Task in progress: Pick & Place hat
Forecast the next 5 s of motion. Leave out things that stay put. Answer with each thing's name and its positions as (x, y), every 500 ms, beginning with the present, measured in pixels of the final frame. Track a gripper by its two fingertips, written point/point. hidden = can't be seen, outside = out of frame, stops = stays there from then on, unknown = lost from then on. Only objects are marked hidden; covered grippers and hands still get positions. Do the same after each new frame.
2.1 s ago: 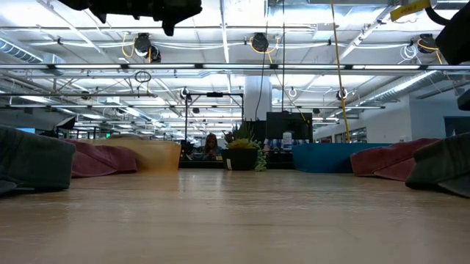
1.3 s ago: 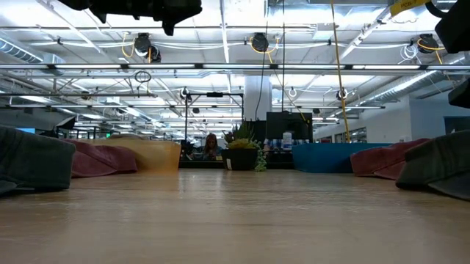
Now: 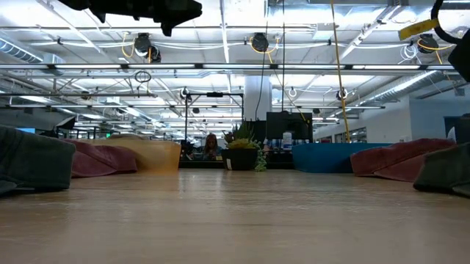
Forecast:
dark green cap: (452, 169) (415, 145) (377, 122) (340, 99) (338, 105) (347, 112) (351, 122) (342, 133) (339, 139) (336, 144) (336, 144)
robot's left gripper: (203, 11)/(203, 6) (203, 11)/(203, 6) (203, 7)/(203, 3) (204, 5)/(203, 0) (204, 5)/(203, 1) (204, 5)/(203, 1) (205, 6)/(204, 2) (212, 14)/(212, 10) stops
robot's right gripper: outside outside (382, 72)/(381, 72) (351, 88)/(350, 88) (347, 96)/(347, 96) (359, 100)/(359, 100) (358, 109)/(358, 109) (348, 120)/(348, 120) (343, 126)/(343, 126) (340, 129)/(338, 128) (327, 108)/(327, 107)

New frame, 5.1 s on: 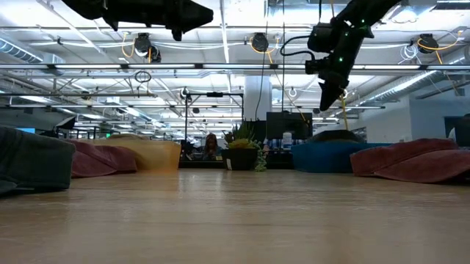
robot's left gripper: (214, 17)/(214, 13) (214, 17)/(214, 13) (214, 17)/(214, 13) (214, 18)/(214, 14) (214, 23)/(214, 19) (194, 57)/(194, 54) (197, 48)/(199, 44) (210, 32)/(212, 27) (206, 22)/(208, 15) (200, 4)/outside (190, 35)/(187, 26)
robot's right gripper: (325, 106)/(327, 105) (346, 136)/(348, 135) (345, 151)/(347, 150) (344, 145)/(347, 144) (338, 115)/(342, 115) (312, 106)/(313, 108) (304, 97)/(303, 99) (300, 100)/(298, 102) (307, 99)/(304, 102) (320, 99)/(316, 102) (319, 99)/(315, 102)

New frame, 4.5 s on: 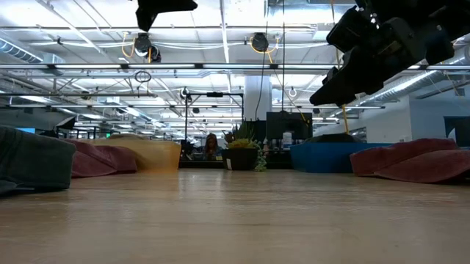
dark green cap: (29, 161) (29, 161) (29, 161) (29, 161) (29, 161) (31, 161) (36, 159) (91, 128) (191, 90) (242, 111) (269, 147)
robot's left gripper: (200, 4)/outside (190, 35)/(187, 26) (137, 94)/(129, 77) outside outside outside outside (21, 105)/(18, 102) (217, 63)/(217, 63) (250, 98)/(250, 97) (273, 123)/(274, 122)
robot's right gripper: (320, 99)/(316, 102) (319, 99)/(315, 102) (321, 109)/(316, 111) (337, 128)/(332, 128) (337, 128)/(332, 129) (339, 130)/(334, 130) (340, 130)/(334, 130) (340, 130)/(334, 130) (344, 131)/(338, 132) (352, 80)/(347, 83) (356, 78)/(353, 80)

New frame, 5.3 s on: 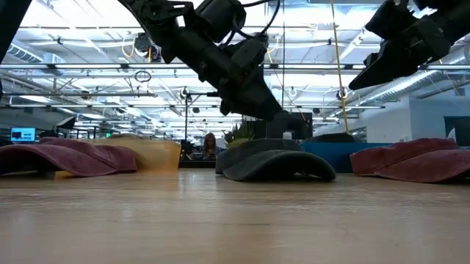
dark green cap: (273, 160) (273, 160) (273, 160) (274, 160) (276, 161) (278, 161) (286, 147) (307, 99) (331, 112) (334, 122) (336, 132)
robot's left gripper: (275, 118)/(281, 111) (259, 72)/(264, 61) (252, 27)/(256, 19) (218, 16)/(222, 8) (218, 15)/(222, 7) (218, 15)/(222, 7) (217, 18)/(221, 10) stops
robot's right gripper: (356, 83)/(353, 85) (335, 76)/(333, 78) (302, 92)/(299, 93) (286, 137)/(283, 136) (286, 140)/(282, 140) (292, 149)/(289, 149) (298, 142)/(297, 142) (316, 81)/(316, 81) (336, 101)/(336, 101) (342, 112)/(342, 112) (348, 116)/(346, 115)

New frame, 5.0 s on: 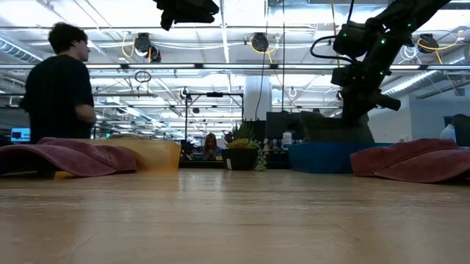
dark green cap: (336, 132) (335, 134) (333, 136) (332, 138) (330, 143) (331, 143) (333, 140) stops
robot's right gripper: (348, 116)/(346, 115) (341, 104)/(338, 100) (337, 102)/(340, 102) (348, 134)/(351, 134) (356, 153)/(358, 153) (351, 139)/(353, 138) (346, 121)/(348, 121) (349, 128)/(350, 129) (358, 143)/(360, 143) (354, 142)/(356, 141) (347, 128)/(348, 129)

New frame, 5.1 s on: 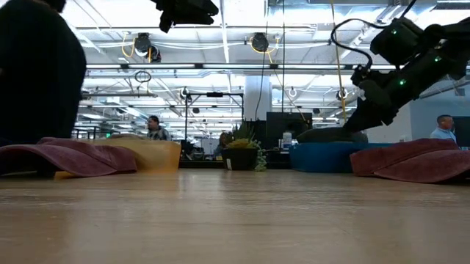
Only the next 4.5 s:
maroon cap: (415, 161) (415, 161) (415, 161) (415, 161) (415, 161) (415, 161) (414, 161) (403, 145) (367, 102) (350, 110)
robot's left gripper: (216, 21)/(220, 13) (221, 20)/(223, 11) (225, 23)/(228, 14) stops
robot's right gripper: (346, 124)/(347, 124) (343, 107)/(343, 108) (360, 83)/(359, 84) (397, 109)/(394, 109) (407, 125)/(395, 124) (415, 140)/(400, 139) (411, 143)/(403, 142) (405, 130)/(405, 130) (358, 79)/(358, 79) (341, 96)/(341, 96)

